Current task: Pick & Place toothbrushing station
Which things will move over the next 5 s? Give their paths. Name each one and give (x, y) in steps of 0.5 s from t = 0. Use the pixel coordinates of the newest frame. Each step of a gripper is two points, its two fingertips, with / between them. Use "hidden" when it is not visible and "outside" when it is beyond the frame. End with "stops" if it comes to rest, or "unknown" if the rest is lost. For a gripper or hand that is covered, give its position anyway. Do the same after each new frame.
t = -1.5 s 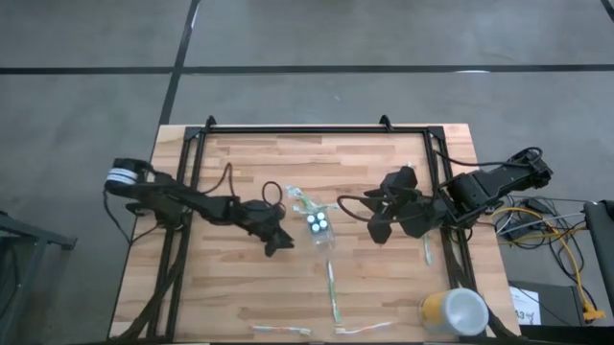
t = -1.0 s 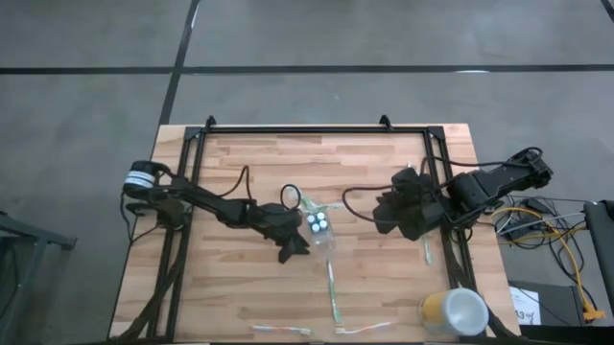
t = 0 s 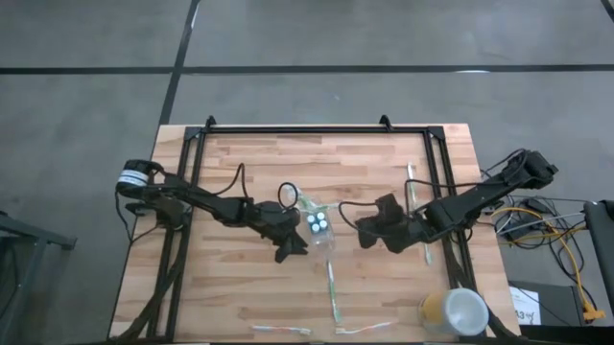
robot's left gripper: (307, 246)/(308, 252) (307, 246)/(307, 253) (307, 242)/(308, 249) (307, 242)/(308, 249) (307, 243)/(308, 250) (308, 244)/(309, 250) (306, 245)/(307, 252) (307, 247)/(306, 254) (294, 226)/(294, 234) (284, 213)/(284, 222) (275, 201)/(279, 207)
robot's right gripper: (356, 222)/(360, 220) (355, 220)/(357, 220) (347, 232)/(349, 231) (330, 243)/(333, 242) (324, 243)/(326, 242) (324, 244)/(327, 243) (333, 243)/(336, 241) (331, 244)/(334, 242) (325, 245)/(328, 243) (321, 244)/(323, 241) (335, 229)/(338, 226)

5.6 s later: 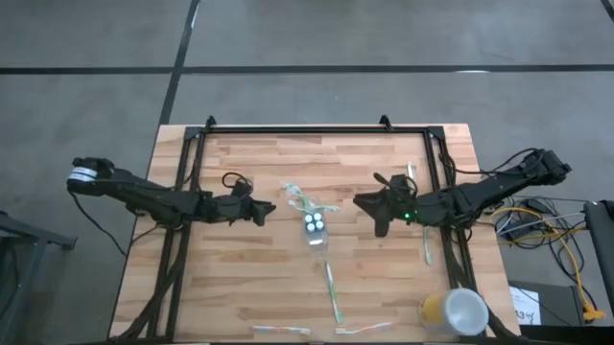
clear toothbrush holder: (315, 229) (315, 229) (320, 231) (326, 234) (330, 236) stops
wrapped green toothbrush: (301, 200) (301, 200) (311, 200) (321, 200) (329, 200) (332, 201) stops
wrapped pale toothbrush: (322, 210) (322, 210) (330, 214) (337, 217) (344, 221) (346, 223) stops
robot's left gripper: (271, 203)/(276, 206) (281, 204)/(286, 206) (298, 199)/(302, 200) (316, 204)/(319, 205) (324, 215)/(327, 216) (329, 216)/(331, 217) (329, 217)/(331, 219) (329, 209)/(330, 210) (320, 186)/(321, 191) (276, 168)/(276, 178) (262, 186)/(263, 196)
robot's right gripper: (354, 200)/(355, 197) (352, 198)/(354, 195) (352, 198)/(354, 195) (352, 198)/(354, 195) (352, 199)/(354, 196) (352, 199)/(354, 196) (352, 199)/(354, 196) (354, 197)/(356, 194) (361, 192)/(362, 189) (359, 201)/(360, 198) (356, 223)/(356, 219)

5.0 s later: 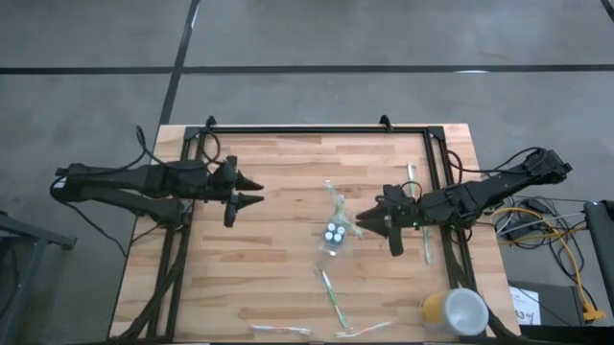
robot's left gripper: (262, 186)/(263, 196) (259, 188)/(259, 198) (244, 183)/(244, 193) (240, 187)/(240, 197) (244, 200)/(243, 210) (242, 206)/(241, 215) stops
robot's right gripper: (356, 223)/(356, 219) (356, 252)/(356, 247) (362, 279)/(362, 276) (351, 300)/(352, 296) (350, 304)/(352, 301) (349, 305)/(351, 302) (347, 309)/(349, 306) (347, 307)/(350, 305) (343, 325)/(350, 318) (346, 324)/(352, 319) (346, 328)/(352, 323)

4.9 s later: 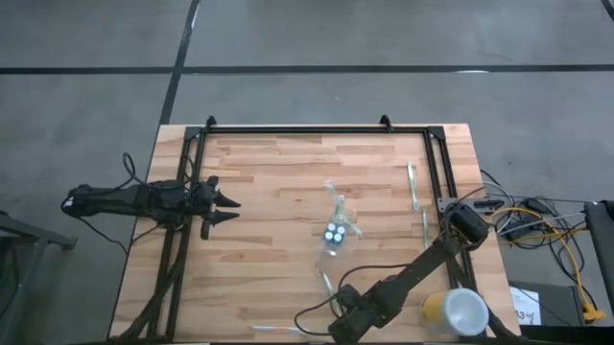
wrapped green toothbrush: (334, 300) (335, 300) (335, 301) (337, 301) (343, 300) (349, 284) (351, 257) (350, 240) (349, 225) stops
robot's right gripper: (346, 327)/(351, 322) (345, 330)/(350, 325) (348, 329)/(350, 327) (346, 327)/(346, 327) (355, 323)/(355, 323) (359, 309)/(359, 309) (358, 279)/(358, 279) (355, 250)/(355, 250) (353, 239)/(353, 239) (359, 222)/(359, 222) (354, 215)/(354, 215)

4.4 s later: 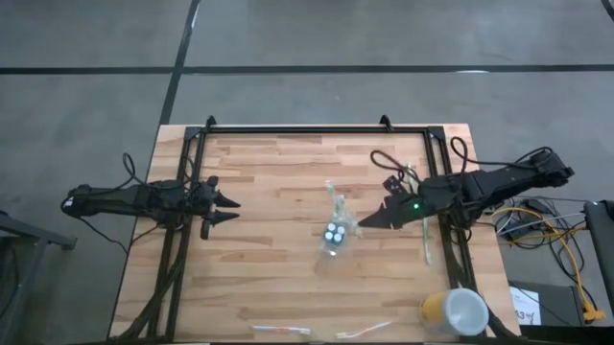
robot's right gripper: (359, 225)/(359, 225) (355, 215)/(355, 215) (354, 218)/(354, 218) (347, 224)/(347, 224) (343, 223)/(343, 223) (343, 222)/(343, 222) (345, 225)/(345, 225) (345, 222)/(345, 222) (344, 221)/(345, 222) (345, 211)/(347, 213) (359, 201)/(362, 202)

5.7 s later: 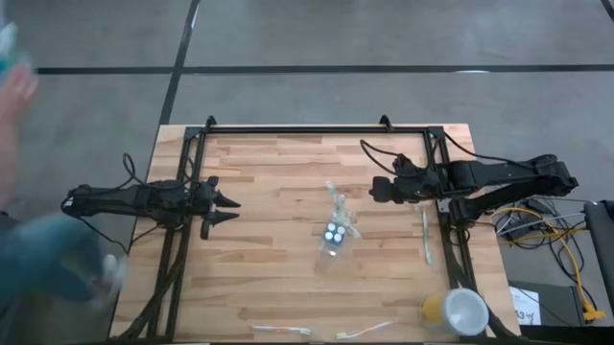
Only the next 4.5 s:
robot's right gripper: (370, 193)/(374, 193) (373, 195)/(378, 194) (401, 201)/(407, 201) (413, 208)/(420, 209) (413, 214)/(420, 215) (415, 210)/(421, 212) (411, 213)/(417, 215) stops

